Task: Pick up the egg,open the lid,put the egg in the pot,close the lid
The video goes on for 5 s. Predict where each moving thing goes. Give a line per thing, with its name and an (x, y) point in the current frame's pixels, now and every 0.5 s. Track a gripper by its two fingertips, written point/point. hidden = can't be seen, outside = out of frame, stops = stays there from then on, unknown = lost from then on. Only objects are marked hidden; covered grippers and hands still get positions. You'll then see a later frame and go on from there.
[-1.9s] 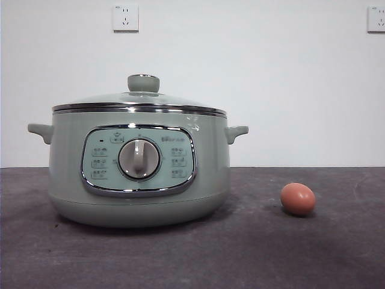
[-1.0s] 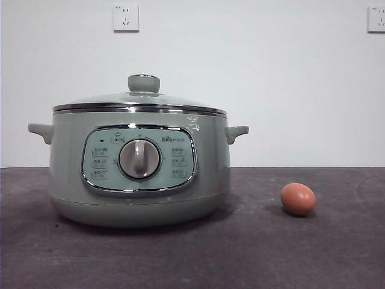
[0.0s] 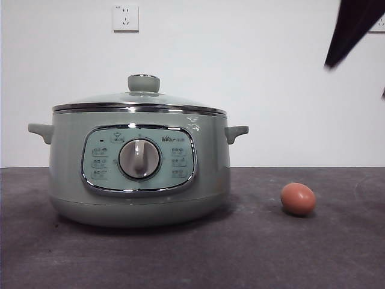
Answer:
brown egg: (298, 199) (298, 199) (300, 197) (312, 140) (344, 57) (365, 24) (367, 22) (367, 22) (367, 22) (308, 19) (174, 74)
glass pot lid with knob: (140, 100) (140, 100) (140, 100) (140, 100) (140, 100) (140, 100) (140, 100) (141, 99) (133, 76) (82, 10) hidden
left gripper: outside outside outside outside (52, 28)/(91, 0) (112, 72)/(151, 57) (129, 90)/(161, 86) (131, 91)/(157, 90) (121, 58)/(150, 58) outside outside
right gripper: (327, 67)/(383, 98) (277, 185)/(332, 189) (282, 200)/(315, 199) (294, 141)/(328, 142) (323, 59)/(362, 65) (346, 23)/(383, 34) (350, 20)/(384, 33) (350, 20)/(384, 33) (350, 20)/(384, 33) (290, 14)/(322, 31) (158, 71)/(186, 81)

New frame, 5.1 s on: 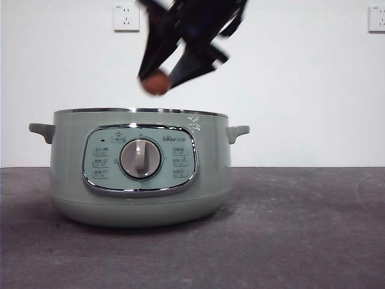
glass pot lid with knob: hidden hidden hidden (95, 25) (125, 87) (138, 97) (141, 98) stops
left gripper: outside outside outside outside (117, 69)/(147, 69) (129, 85)/(157, 86) (131, 88)/(159, 88) (132, 92)/(159, 91) (129, 92)/(170, 87) (82, 34)/(125, 10) outside
right gripper: (140, 79)/(168, 89) (130, 136)/(159, 142) (124, 148)/(170, 156) outside outside outside outside outside outside outside outside

